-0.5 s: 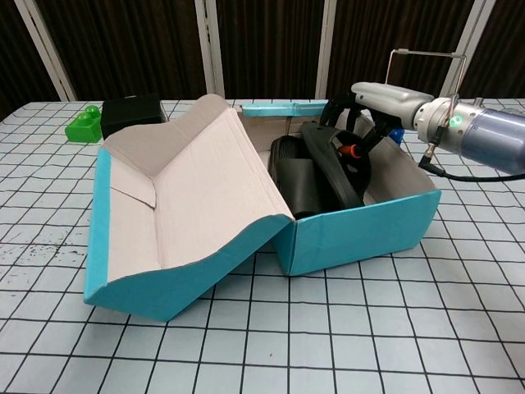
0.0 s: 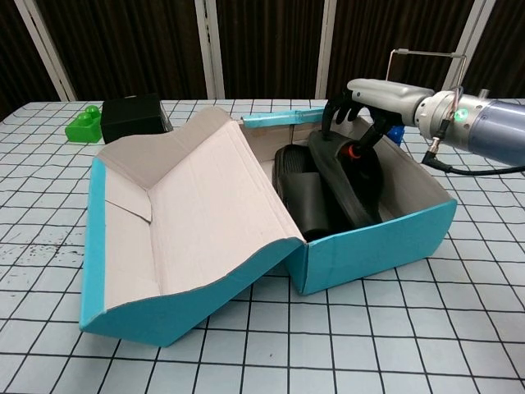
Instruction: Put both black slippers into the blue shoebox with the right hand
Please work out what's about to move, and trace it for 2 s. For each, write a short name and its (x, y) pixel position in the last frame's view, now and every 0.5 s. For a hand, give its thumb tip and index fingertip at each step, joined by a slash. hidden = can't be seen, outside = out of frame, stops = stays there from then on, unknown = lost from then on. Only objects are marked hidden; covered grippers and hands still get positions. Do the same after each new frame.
black slipper: (347, 181) (357, 175) stops
black slipper: (304, 195) (310, 189) stops
blue shoebox: (262, 218) (267, 209) stops
five-fingered robot hand: (345, 154)/(325, 135) (359, 150)/(324, 110) (385, 149)/(343, 95) (401, 148)/(354, 85) outside

